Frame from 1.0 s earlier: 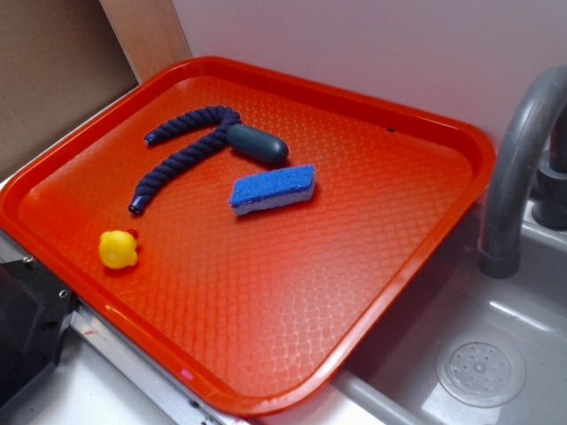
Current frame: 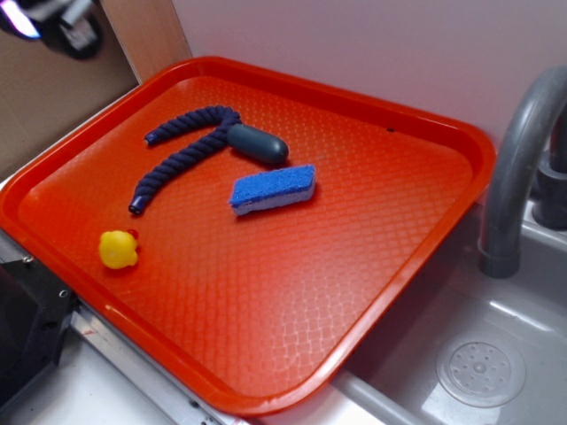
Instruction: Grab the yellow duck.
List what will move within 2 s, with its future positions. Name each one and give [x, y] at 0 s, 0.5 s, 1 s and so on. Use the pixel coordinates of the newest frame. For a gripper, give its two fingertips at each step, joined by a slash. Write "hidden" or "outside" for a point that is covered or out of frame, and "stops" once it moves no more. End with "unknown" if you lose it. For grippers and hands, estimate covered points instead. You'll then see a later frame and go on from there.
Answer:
robot's right gripper: [51, 27]/[94, 41] [106, 122]/[145, 151] [118, 178]/[153, 215] [115, 223]/[146, 264] [119, 239]/[142, 272]

